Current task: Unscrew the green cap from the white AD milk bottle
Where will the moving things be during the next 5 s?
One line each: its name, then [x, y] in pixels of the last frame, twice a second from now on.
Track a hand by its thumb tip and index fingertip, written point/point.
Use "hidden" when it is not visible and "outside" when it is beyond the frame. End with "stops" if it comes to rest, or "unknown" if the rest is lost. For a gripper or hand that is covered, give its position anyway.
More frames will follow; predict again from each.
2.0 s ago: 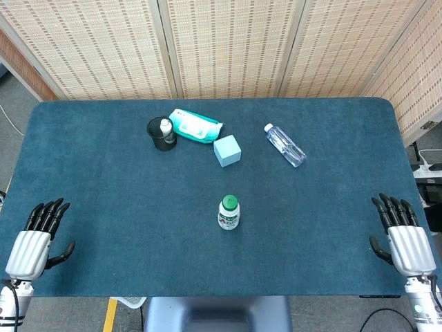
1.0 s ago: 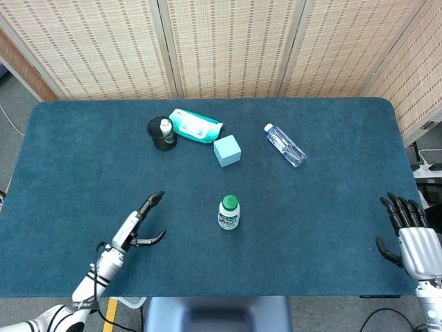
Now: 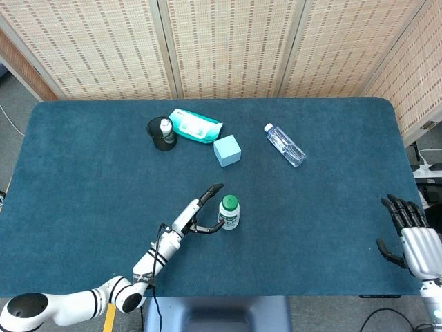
white AD milk bottle: [229, 214] [229, 214] [231, 215] [228, 216] [224, 220] [225, 223] [226, 222] [227, 223] [228, 226] [232, 231] [232, 232]
green bottle cap: [230, 202] [230, 202] [234, 204] [229, 204] [226, 208] [229, 212] [231, 210] [233, 211] [235, 214] [239, 219] [238, 219]
left robot hand: [223, 221]/[223, 185] [233, 225]/[234, 187] [240, 224]/[241, 187] [237, 222]/[241, 205] [233, 225]/[238, 212] [234, 229]/[239, 216] [235, 228]/[240, 215] [236, 230]/[240, 218] [237, 234]/[243, 221] [238, 241]/[244, 224] [240, 240]/[247, 227]
right robot hand: [378, 239]/[381, 199] [380, 239]/[384, 198] [383, 238]/[387, 197] [366, 236]/[368, 195] [317, 226]/[305, 192] [279, 224]/[260, 198] [263, 225]/[244, 201] [256, 227]/[239, 202] [253, 229]/[235, 205] [251, 231]/[229, 209] [260, 230]/[238, 208]

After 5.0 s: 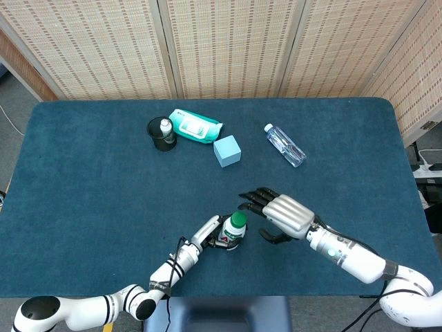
white AD milk bottle: [232, 232] [233, 232] [234, 232] [235, 233] [234, 232] [234, 232] [234, 232] [235, 234] [235, 237] stops
green bottle cap: [238, 219] [240, 221] [242, 221] [244, 221] [242, 219] [242, 220] [243, 221] [244, 221] [245, 223] [246, 225] [251, 226]
left robot hand: [240, 240]/[247, 227] [240, 241]/[246, 226] [241, 241]/[246, 226] [242, 240]/[247, 226] [242, 240]/[246, 225] [242, 241]/[246, 225] [242, 241]/[246, 225] [242, 242]/[246, 227] [244, 245]/[246, 229] stops
right robot hand: [260, 230]/[238, 208] [262, 233]/[241, 211] [260, 235]/[240, 211] [256, 243]/[235, 219] [260, 231]/[239, 205] [264, 234]/[242, 210] [261, 234]/[239, 210] [258, 234]/[237, 211] [257, 233]/[236, 215] [257, 234]/[235, 220] [256, 237]/[237, 222]

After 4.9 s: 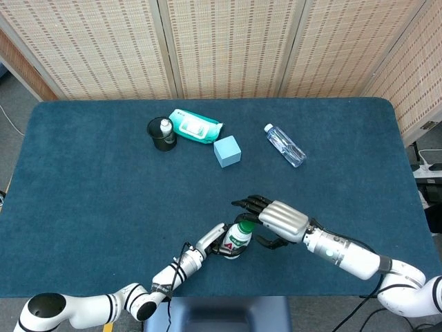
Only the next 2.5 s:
white AD milk bottle: [236, 241] [236, 239] [228, 232] [214, 222] [200, 225] [195, 228]
green bottle cap: [247, 225] [271, 229] [277, 230] stops
left robot hand: [245, 247]/[247, 232] [245, 247]/[247, 232] [237, 240]/[243, 228] [219, 234]/[225, 213] [194, 234]/[204, 208] [186, 237]/[202, 201]
right robot hand: [256, 237]/[235, 221] [258, 238]/[243, 225] [271, 225]/[251, 196] [294, 223]/[275, 188] [303, 226]/[285, 190] [306, 227]/[287, 191]

